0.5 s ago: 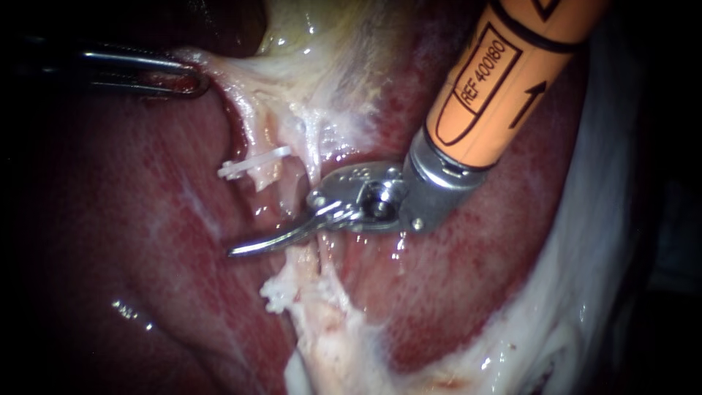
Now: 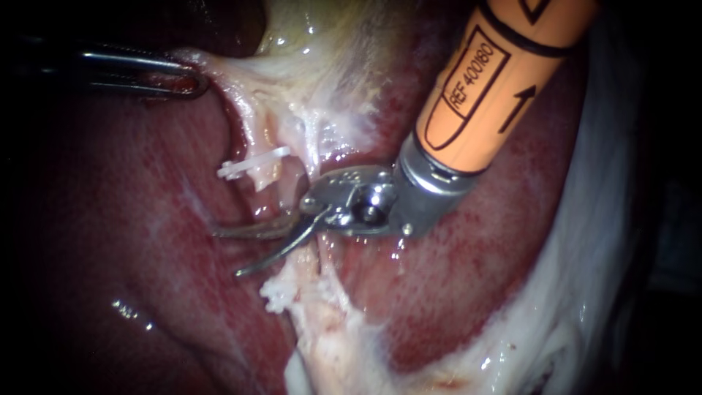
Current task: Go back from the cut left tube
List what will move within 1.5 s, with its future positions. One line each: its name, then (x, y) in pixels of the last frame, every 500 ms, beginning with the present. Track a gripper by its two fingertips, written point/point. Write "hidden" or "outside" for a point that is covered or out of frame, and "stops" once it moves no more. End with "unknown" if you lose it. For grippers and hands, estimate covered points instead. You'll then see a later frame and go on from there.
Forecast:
gallbladder with clipped duct: (298, 68) (298, 68) (298, 68) (322, 77)
left gripper: (206, 79)/(204, 89) (206, 79)/(204, 89) (206, 79)/(204, 89) (248, 104)/(245, 114)
right gripper: (211, 233)/(235, 274) (299, 218)/(318, 285) (431, 185)/(448, 260) (449, 184)/(461, 258)

